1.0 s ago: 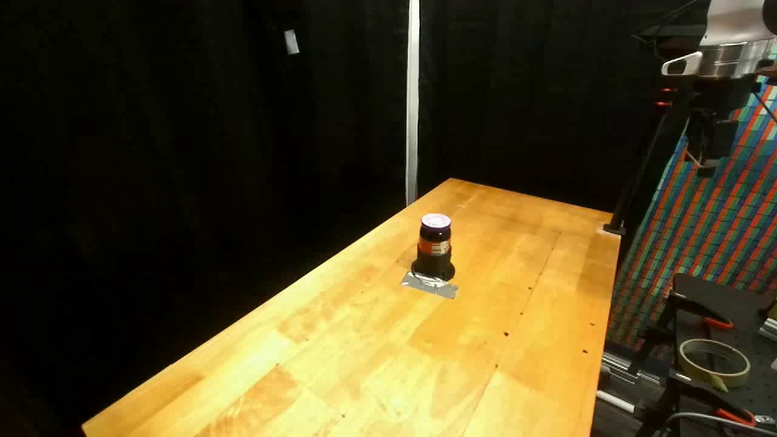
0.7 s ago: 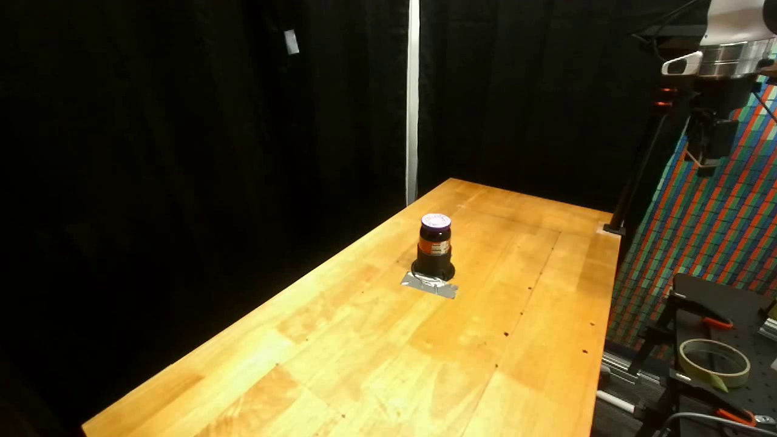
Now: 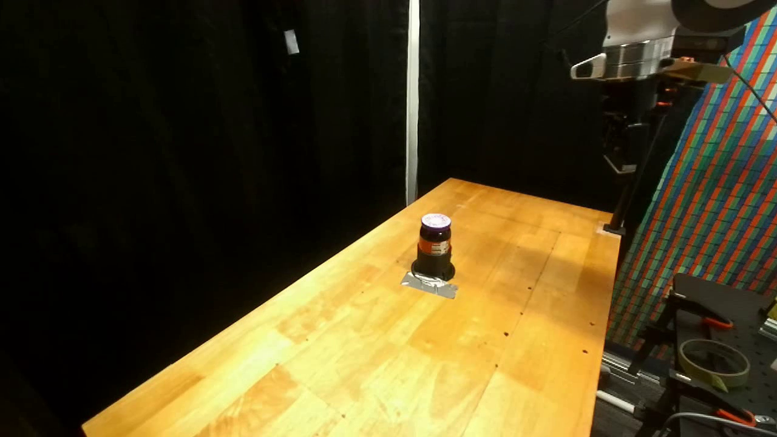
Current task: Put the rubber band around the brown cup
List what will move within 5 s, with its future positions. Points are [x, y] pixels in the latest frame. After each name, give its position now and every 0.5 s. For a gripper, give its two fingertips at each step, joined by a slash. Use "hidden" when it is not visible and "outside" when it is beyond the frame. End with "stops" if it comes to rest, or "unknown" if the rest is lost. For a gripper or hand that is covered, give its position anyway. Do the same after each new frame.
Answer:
rubber band: [612, 165] [519, 175] [454, 204] [435, 219] [427, 227] [433, 230] [442, 232] [445, 232] stops
gripper: [612, 165]/[626, 181] [523, 176]/[521, 193] [463, 197]/[451, 213] [442, 211]/[428, 226] [434, 219]/[420, 234] [448, 225]/[435, 241] [454, 227]/[440, 241] [471, 233]/[458, 246] [464, 239]/[457, 247] [467, 242]/[467, 243] [467, 230]/[467, 232]

